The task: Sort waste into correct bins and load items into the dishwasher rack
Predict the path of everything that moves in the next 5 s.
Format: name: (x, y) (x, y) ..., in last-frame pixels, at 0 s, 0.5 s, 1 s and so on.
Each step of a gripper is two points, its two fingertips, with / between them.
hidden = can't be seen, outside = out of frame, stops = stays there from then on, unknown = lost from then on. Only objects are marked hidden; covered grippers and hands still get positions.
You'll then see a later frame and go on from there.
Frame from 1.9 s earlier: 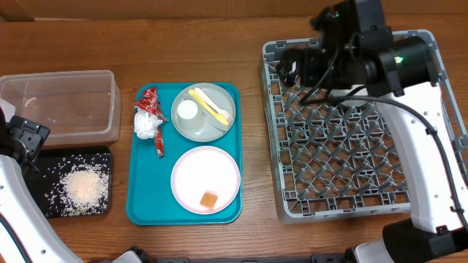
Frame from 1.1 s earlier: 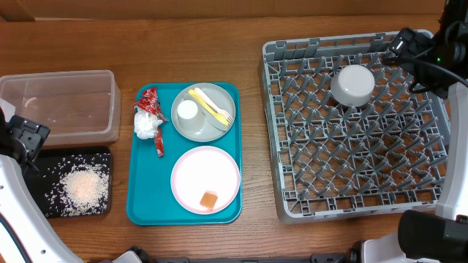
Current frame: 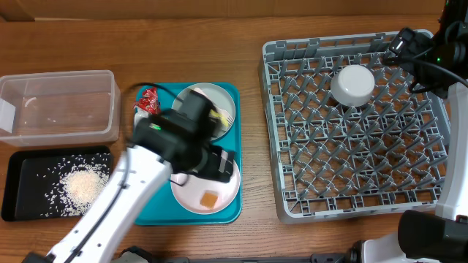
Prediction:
pink plate: (205, 180) (205, 180) (205, 180) (205, 180) (204, 179) (200, 179) (194, 179) (193, 176) (186, 159) (107, 161) (67, 167)
orange food cube: (208, 200) (208, 200) (208, 200) (207, 202) (206, 202) (202, 203) (198, 203) (200, 198) (195, 186) (116, 179) (71, 188)
robot's left gripper: (193, 167)/(230, 171) (210, 183)/(244, 200) (214, 189)/(241, 204) (211, 195)/(234, 208) (218, 192)/(234, 203) (220, 199)/(226, 203) (219, 199)/(219, 200) (220, 191)/(221, 191) (219, 173)/(219, 173) (141, 146)/(141, 146) (92, 141)/(92, 141)

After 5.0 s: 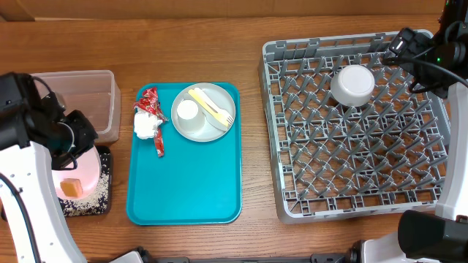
pink plate: (67, 167) (66, 164) (57, 158) (50, 154) (55, 153) (129, 142) (171, 161) (185, 177) (193, 181) stops
orange food cube: (71, 188) (75, 185) (70, 178) (65, 181) (68, 202) hidden (68, 206) stops
robot's left gripper: (92, 141)/(92, 141) (84, 140)/(84, 139) (60, 142)/(60, 141) (53, 135)/(53, 135) (55, 137)/(55, 137) (146, 131)/(146, 131) (205, 165)/(206, 165) (214, 177)/(219, 177) (213, 179)/(217, 179) (120, 144)/(164, 128) (58, 167)/(95, 135)
robot's right gripper: (390, 53)/(429, 77) (390, 53)/(429, 77) (390, 53)/(429, 77) (390, 53)/(429, 77) (390, 53)/(429, 77) (390, 53)/(429, 77) (390, 53)/(429, 77) (390, 53)/(429, 77) (390, 53)/(429, 77) (387, 46)/(424, 70) (267, 88)/(302, 90)

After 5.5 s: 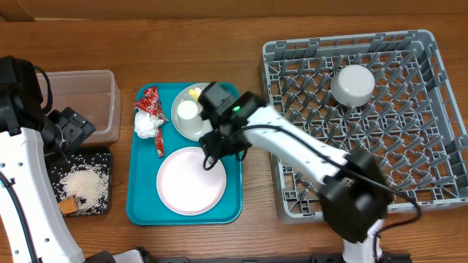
pink plate: (191, 180) (190, 181) (185, 184) (191, 171) (241, 96) (344, 37) (351, 46) (334, 63) (332, 61) (331, 71) (328, 77)
robot's right gripper: (208, 157)/(231, 147) (206, 171)/(222, 163) (218, 170)/(218, 170) (214, 163)/(214, 163) (298, 77)/(298, 77) (385, 47)/(385, 47) (389, 62)/(389, 62) (369, 73)/(370, 73) (365, 69)/(365, 69) (364, 77)/(364, 77) (325, 73)/(355, 77)

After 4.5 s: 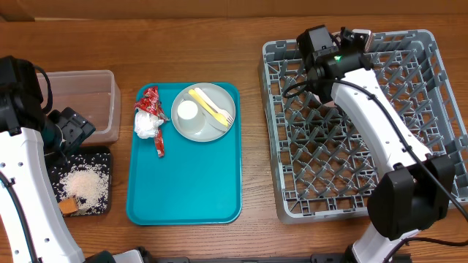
crumpled white napkin: (147, 124) (147, 124) (147, 124) (147, 124) (147, 124) (147, 124) hidden hidden hidden (147, 126) (141, 87)
robot's left gripper: (50, 174)/(84, 137) (50, 174)/(84, 137) (50, 174)/(84, 138) (50, 174)/(84, 138) (46, 169)/(79, 133) (66, 163)/(96, 127) (133, 148)/(167, 131) (138, 138)/(163, 129) (147, 132)/(157, 128) (149, 132)/(149, 132) (131, 73)/(131, 73)
robot's right gripper: (364, 77)/(364, 77) (325, 73)/(355, 77) (339, 23)/(375, 45) (308, 39)/(341, 58) (313, 38)/(347, 57) stops

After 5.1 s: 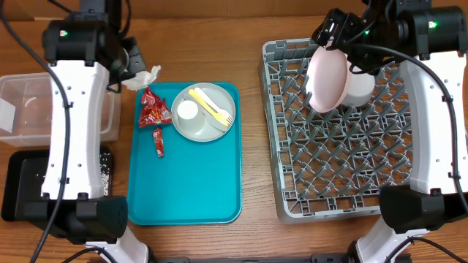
crumpled white napkin: (140, 77) (90, 104) (71, 119) (75, 125) hidden (75, 125) stops
large red wrapper: (153, 109) (153, 109) (153, 109) (153, 109) (153, 109) (153, 109) (153, 109) (153, 109) (155, 110) (156, 107) (102, 67)
robot's left gripper: (124, 71)/(125, 71) (48, 78)/(50, 76) (34, 100)/(59, 74) (110, 100)/(135, 80) (130, 117)/(145, 88) (152, 130)/(163, 104) (145, 124)/(153, 99) (147, 131)/(156, 105) (149, 118)/(151, 113) (151, 111)/(151, 111) (92, 79)/(92, 79)

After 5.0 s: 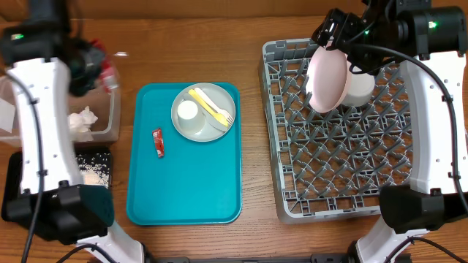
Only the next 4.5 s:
large red wrapper: (102, 67) (55, 106) hidden hidden (45, 120) stops
small red sachet: (158, 142) (158, 142) (158, 142) (158, 142) (158, 142) (158, 142) (152, 140) (123, 126) (94, 111) (77, 103)
robot's left gripper: (92, 79)/(92, 79) (15, 122)/(36, 88) (55, 121)/(81, 90) (131, 134)/(163, 114) (148, 149)/(176, 137) (146, 153)/(170, 145) (157, 148)/(160, 147) (146, 114)/(146, 114) (66, 74)/(74, 68) (56, 116)/(90, 91)

